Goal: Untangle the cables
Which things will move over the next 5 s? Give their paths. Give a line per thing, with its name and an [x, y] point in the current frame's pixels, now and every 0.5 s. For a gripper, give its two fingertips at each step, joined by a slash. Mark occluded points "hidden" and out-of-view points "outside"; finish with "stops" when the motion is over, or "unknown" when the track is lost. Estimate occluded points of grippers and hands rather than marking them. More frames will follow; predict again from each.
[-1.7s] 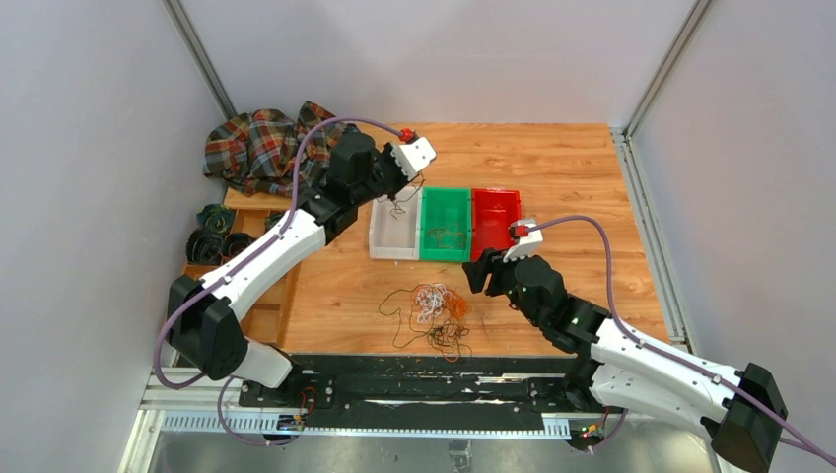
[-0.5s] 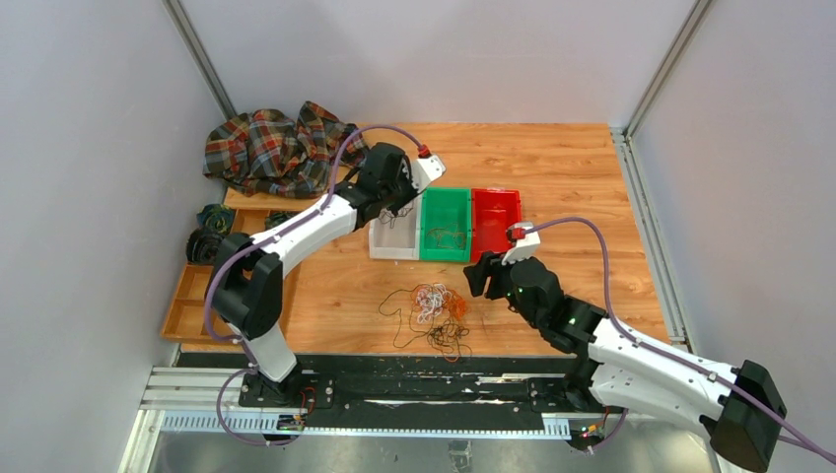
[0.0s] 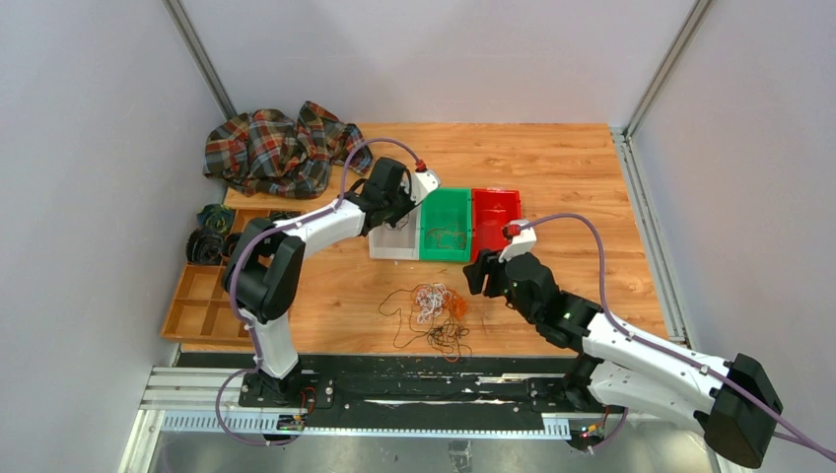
thin black cable: [411, 318] [411, 318] [411, 318] [411, 318] [411, 318] [411, 318] [404, 298] [397, 280] [399, 264] [404, 249] [408, 221]
thin black cable: [444, 336] [444, 336] [444, 336] [444, 336] [444, 336] [444, 336] [430, 322] [416, 308] [415, 300] [418, 295] [413, 304]
robot's left gripper: [400, 208]/[400, 208] [398, 211]/[398, 211] [388, 193]/[405, 218] [383, 182]/[401, 212] [406, 267]/[413, 296] [413, 297]/[419, 312] [415, 270]/[415, 270] [411, 249]/[411, 249] [414, 222]/[414, 222] [413, 211]/[413, 211] [405, 172]/[405, 172]
robot's right gripper: [466, 266]/[487, 263] [469, 264]/[490, 261] [470, 260]/[491, 257] [468, 260]/[489, 256] [474, 272]/[494, 270] [479, 276]/[499, 274] [466, 272]/[489, 267] [434, 260]/[456, 246] [415, 259]/[434, 243] [413, 254]/[422, 249] [422, 272]/[432, 267]

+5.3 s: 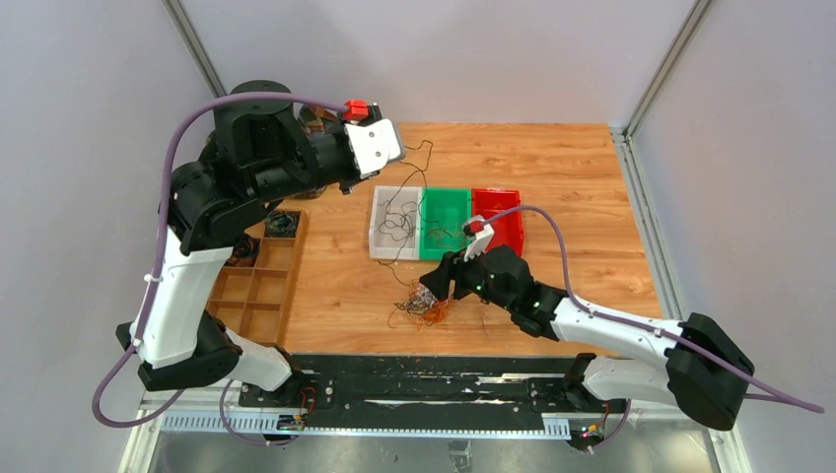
thin black cable: [410, 205] [409, 200] [392, 263] [390, 289] [389, 291] [389, 293] [389, 283] [388, 252] [394, 217] [399, 182] [389, 138]
thin black cable: [411, 306] [410, 308] [410, 307] [410, 300] [410, 301] [410, 301] [411, 293] [414, 288] [417, 294] [419, 299] [421, 304]
robot's left gripper: [401, 145]/[401, 146] [398, 136]/[398, 137] [393, 197]/[393, 197] [395, 259]/[395, 263] [406, 246]/[407, 264] [406, 255]/[405, 277] [405, 257]/[405, 257] [410, 248]/[410, 248] [413, 229]/[413, 229] [405, 167]/[405, 167] [375, 88]/[375, 88]
robot's right gripper: [421, 277]/[438, 269] [411, 292]/[426, 280] [422, 283]/[422, 283] [417, 266]/[417, 266] [413, 266]/[414, 266] [411, 266]/[411, 266] [406, 266]/[412, 259] [407, 253]/[419, 245] [405, 263]/[415, 257] [403, 295]/[412, 289] [415, 307]/[420, 305]

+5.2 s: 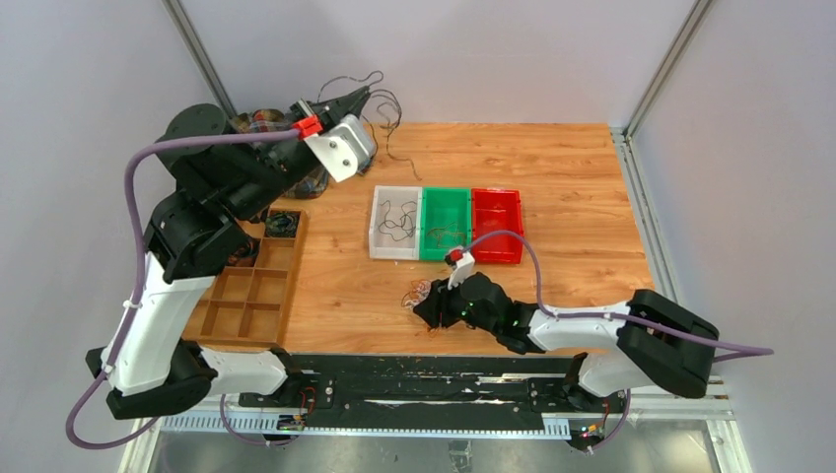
thin black cable: [379, 115] [393, 226] [395, 226] [397, 225] [398, 227] [398, 230] [400, 231] [403, 229] stops
thin black cable: [422, 306] [400, 328] stops
robot's left gripper: [371, 90]/[371, 90] [398, 176]/[398, 177] [393, 183]/[393, 184] [395, 184]/[396, 184] [409, 178]/[410, 178] [410, 200]/[410, 200] [401, 208]/[402, 208] [402, 185]/[417, 213] [395, 175]/[409, 204] [390, 199]/[402, 226] [380, 204]/[392, 234]
robot's right gripper: [414, 308]/[425, 302] [433, 280]/[459, 272] [459, 271]/[487, 266] [464, 275]/[493, 270] [469, 275]/[498, 270] [473, 277]/[502, 273] [475, 277]/[504, 274] [479, 271]/[507, 268] [473, 273]/[501, 269] [463, 279]/[491, 273] [461, 282]/[490, 276]

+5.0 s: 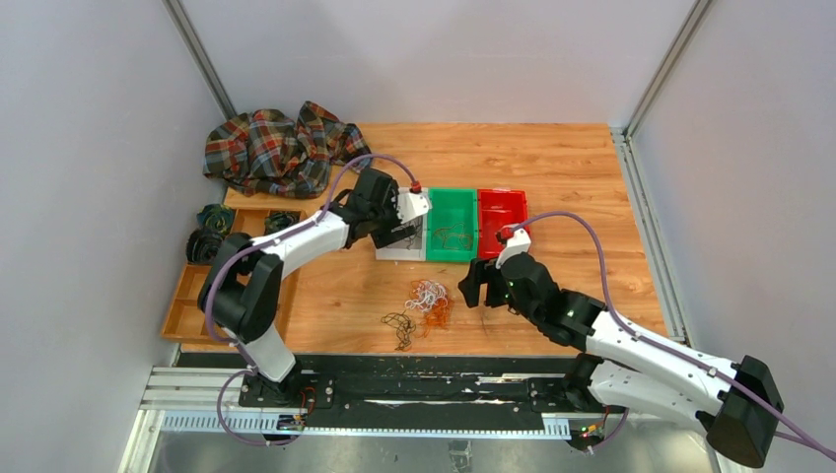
thin black cable: [400, 328] [400, 328] [402, 328] [404, 325] [403, 312] [401, 293] [398, 274] [398, 260] [399, 249] [399, 238] [395, 210]
robot's left gripper: [380, 204]/[392, 234] [381, 259]/[379, 296] [386, 299]/[386, 327] [391, 298]/[392, 311] [397, 304]/[398, 312] [388, 264]/[388, 265] [382, 240]/[382, 240] [382, 228]/[382, 228] [379, 183]/[379, 183] [370, 147]/[370, 148] [362, 108]/[362, 108]
robot's right gripper: [461, 282]/[490, 276] [458, 284]/[485, 277] [455, 286]/[482, 280] [453, 282]/[478, 277] [456, 280]/[477, 276] [445, 279]/[473, 271] [404, 262]/[429, 241] [389, 260]/[401, 250] [398, 280]/[407, 273] [404, 291]/[412, 286] [405, 291]/[420, 282]

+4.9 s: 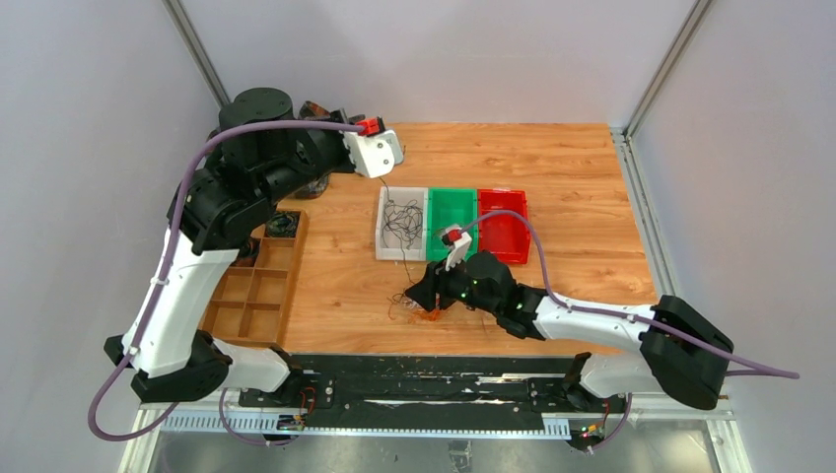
thin black cable: [397, 229] [385, 116] [382, 110] [392, 161] [400, 184] [407, 200] [404, 215] [404, 222] stops
robot's left gripper: [364, 119]/[364, 119] [348, 57]/[348, 57] [355, 50]/[355, 51] [381, 95]/[381, 95] [393, 107]/[393, 107] [394, 129]/[394, 129] [397, 160]/[397, 160] [394, 193]/[394, 194] [392, 205]/[393, 207] [390, 184]/[397, 210] [401, 206]/[405, 224]
robot's right gripper: [406, 291]/[419, 283] [413, 287]/[433, 273] [427, 281]/[449, 268] [438, 277]/[461, 266] [446, 274]/[469, 265] [450, 275]/[473, 266] [454, 277]/[477, 268] [458, 276]/[481, 268] [468, 270]/[492, 264] stops

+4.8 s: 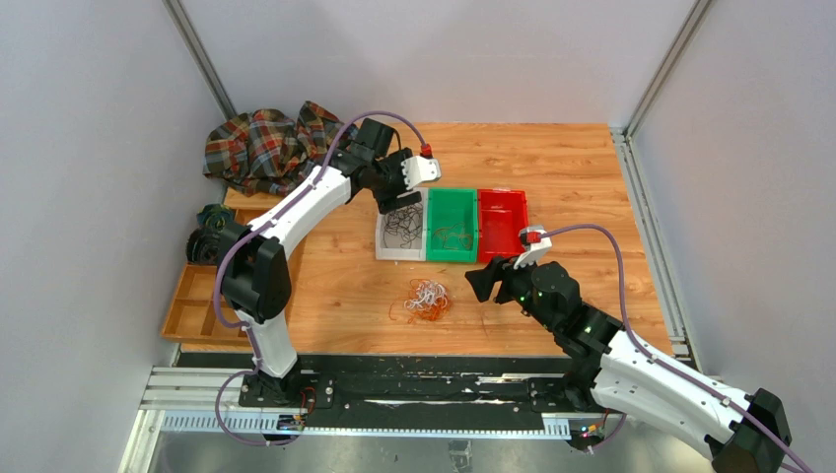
white cable: [427, 295] [427, 295] [427, 295] [427, 295] [427, 295] [427, 295] [426, 294] [424, 291] [416, 289] [408, 292] [405, 300]
orange cable: [422, 304] [422, 304] [422, 304] [422, 304] [422, 304] [422, 304] [423, 302] [419, 300] [413, 290] [408, 270] [404, 243]
robot's left gripper: [396, 180]/[402, 207] [399, 210]/[402, 220] [387, 187]/[398, 223] [406, 261]/[410, 291] [415, 269]/[416, 292] [418, 276]/[418, 280] [415, 266]/[415, 266] [408, 237]/[408, 237] [410, 214]/[411, 214] [406, 141]/[406, 141] [398, 98]/[398, 98]
robot's right gripper: [468, 271]/[491, 265] [469, 272]/[490, 267] [468, 275]/[490, 269] [472, 274]/[492, 270] [476, 274]/[494, 270] [477, 274]/[495, 270] [470, 269]/[495, 263] [429, 256]/[450, 243] [396, 263]/[414, 248] [389, 272]/[403, 261] [390, 279]/[404, 270]

